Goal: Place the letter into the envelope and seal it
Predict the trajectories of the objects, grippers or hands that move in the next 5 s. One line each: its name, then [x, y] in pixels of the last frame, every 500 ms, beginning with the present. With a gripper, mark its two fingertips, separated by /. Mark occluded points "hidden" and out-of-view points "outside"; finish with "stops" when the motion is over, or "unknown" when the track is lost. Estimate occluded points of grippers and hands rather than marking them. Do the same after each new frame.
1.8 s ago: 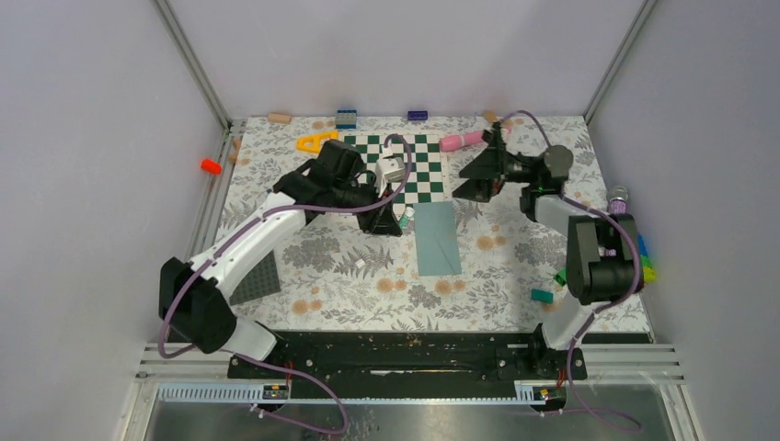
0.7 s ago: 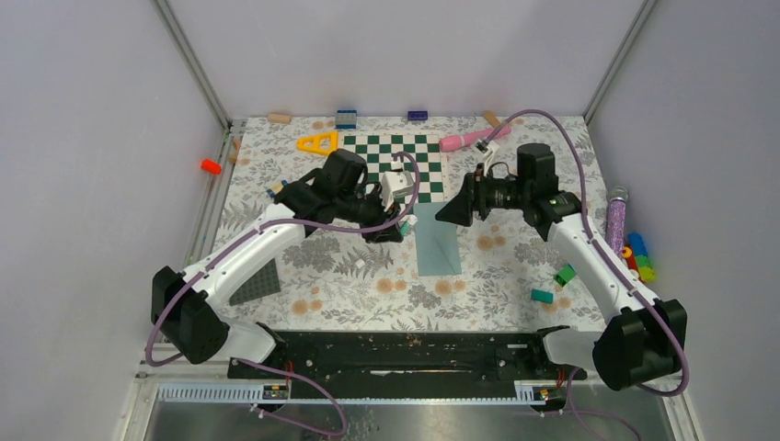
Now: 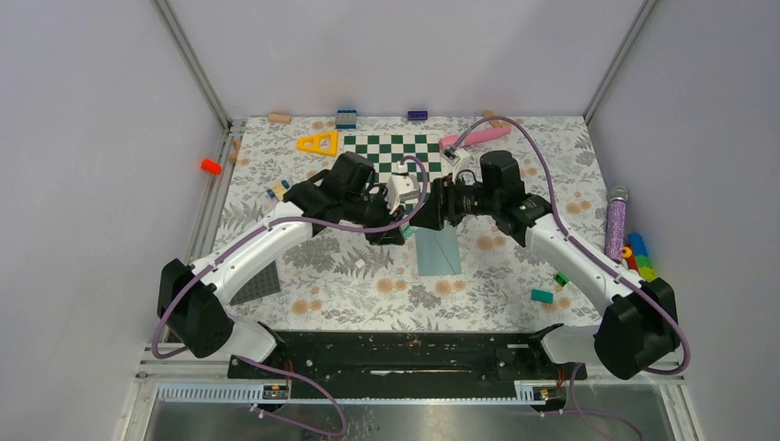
green and white glue stick: [409, 230] [411, 231] [411, 231] [411, 232] [412, 233] [414, 234] [415, 237] [418, 241] stops
robot's left gripper: [403, 236]/[405, 241] [402, 236]/[404, 241] [403, 235]/[404, 240] [403, 235]/[405, 240] [404, 236]/[406, 242] [404, 236]/[406, 241] [404, 236]/[405, 242] [403, 239]/[405, 244] [409, 247]/[410, 252] [412, 253]/[412, 257] [405, 245]/[406, 250]
robot's right gripper: [410, 221]/[421, 215] [416, 229]/[424, 223] [416, 230]/[424, 225] [417, 229]/[425, 226] [415, 232]/[418, 234] [422, 228]/[425, 230] [422, 229]/[425, 231] [422, 233]/[423, 233] [430, 244]/[430, 240] [439, 257]/[438, 240] [431, 247]/[435, 238]

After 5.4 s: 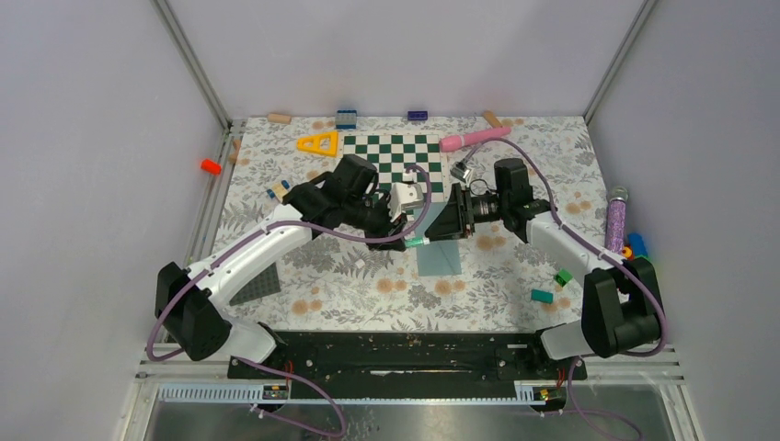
robot's right gripper: [425, 233]/[429, 237] [425, 233]/[427, 237] [424, 233]/[426, 238] [424, 235]/[425, 238] [422, 235]/[423, 237] [426, 240]/[427, 239] [435, 248]/[435, 242] [436, 250]/[438, 224] [427, 240]/[431, 242] stops

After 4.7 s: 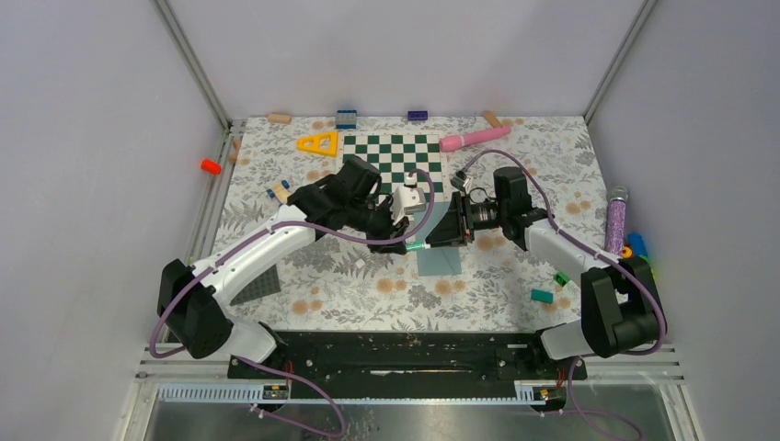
robot's left gripper: [406, 246]/[407, 251] [405, 245]/[407, 251] [405, 245]/[406, 251] [407, 244]/[408, 250] [408, 244]/[409, 250] [408, 245]/[409, 250] [408, 245]/[409, 250] [405, 239]/[409, 257] [366, 218]/[379, 249] [356, 239]/[367, 260] [360, 253]/[365, 261]
robot's right gripper: [426, 240]/[428, 243] [425, 239]/[427, 242] [423, 245]/[424, 247] [427, 247]/[427, 244] [432, 263]/[431, 233] [418, 242]/[420, 233] [416, 249]/[418, 243] [416, 248]/[418, 245] [431, 249]/[433, 246] [437, 247]/[439, 244] [439, 245]/[441, 241]

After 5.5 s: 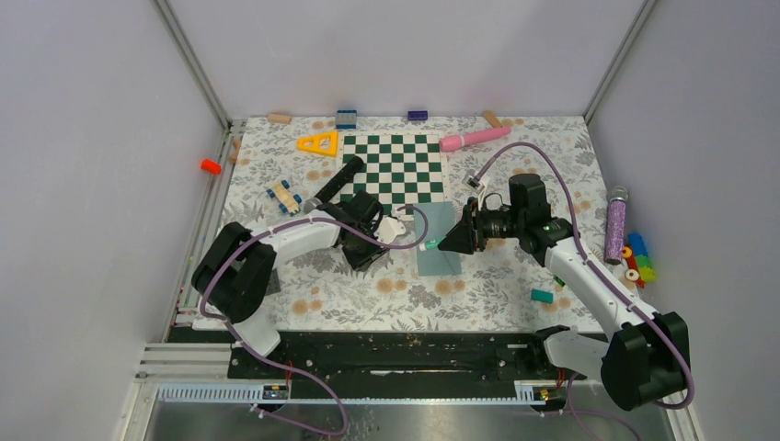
green and white glue stick: [430, 245] [432, 245] [433, 245] [433, 245] [431, 248] [428, 253] [424, 258] [422, 258] [421, 260] stops
robot's left gripper: [362, 261]/[365, 269] [357, 256]/[367, 274] [356, 262]/[362, 274] [356, 269]/[358, 273] [364, 264]/[366, 269] [374, 268]/[375, 274] [391, 260]/[391, 266] [398, 268]/[398, 274] stops
robot's right gripper: [439, 245]/[441, 241] [439, 245]/[441, 241] [439, 245]/[441, 242] [439, 245]/[441, 242] [439, 248]/[440, 244] [435, 253]/[437, 249] [428, 260]/[430, 255] [426, 259]/[427, 255] [423, 259]/[425, 255] [422, 264]/[423, 260] [421, 266]/[421, 262]

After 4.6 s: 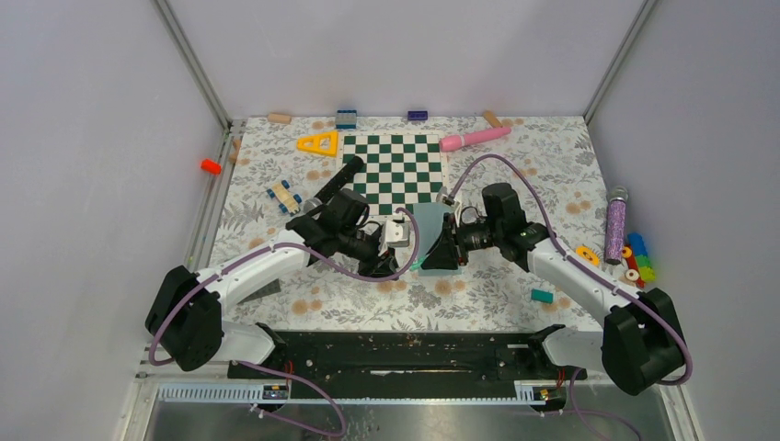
green and white glue stick: [419, 262] [417, 264] [415, 266] [413, 268] [412, 267] [412, 264] [410, 257] [408, 258] [405, 266] [399, 269] [394, 266]
robot's left gripper: [399, 272]/[399, 277] [399, 272]/[399, 277] [398, 273]/[398, 278] [397, 273]/[397, 278] [396, 274]/[397, 279] [396, 266]/[397, 271] [396, 260]/[397, 265] [393, 261]/[394, 266] [393, 266]/[394, 271] [392, 279]/[393, 284] [384, 277]/[386, 281]
robot's right gripper: [421, 265]/[422, 261] [420, 267]/[421, 262] [419, 268]/[420, 263] [418, 270]/[419, 266] [417, 270]/[418, 266] [417, 263]/[418, 260] [416, 258]/[418, 255] [412, 261]/[414, 260] [410, 265]/[412, 263] [406, 273]/[407, 270] [397, 272]/[399, 270]

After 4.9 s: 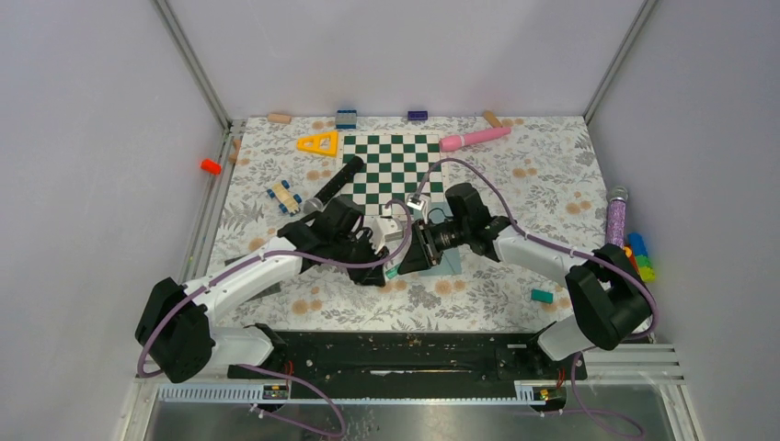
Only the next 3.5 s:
green and white glue stick: [394, 272] [400, 223] [375, 243] hidden hidden hidden [364, 245] [364, 245]
small white glue cap: [386, 278] [391, 229] [366, 249] hidden hidden hidden [356, 251] [356, 251]
robot's left gripper: [384, 277]/[386, 281] [386, 233]/[388, 239] [357, 252]/[360, 256] [352, 253]/[355, 257] [347, 248]/[361, 262] [348, 240]/[368, 261] [288, 178]/[322, 199] [250, 205]/[291, 216]
robot's right gripper: [397, 272]/[398, 270] [418, 256]/[428, 244] [435, 237]/[451, 218] [440, 234]/[457, 217] [442, 233]/[459, 216] [445, 230]/[463, 213] [492, 209]/[526, 193] [528, 228]/[570, 219]

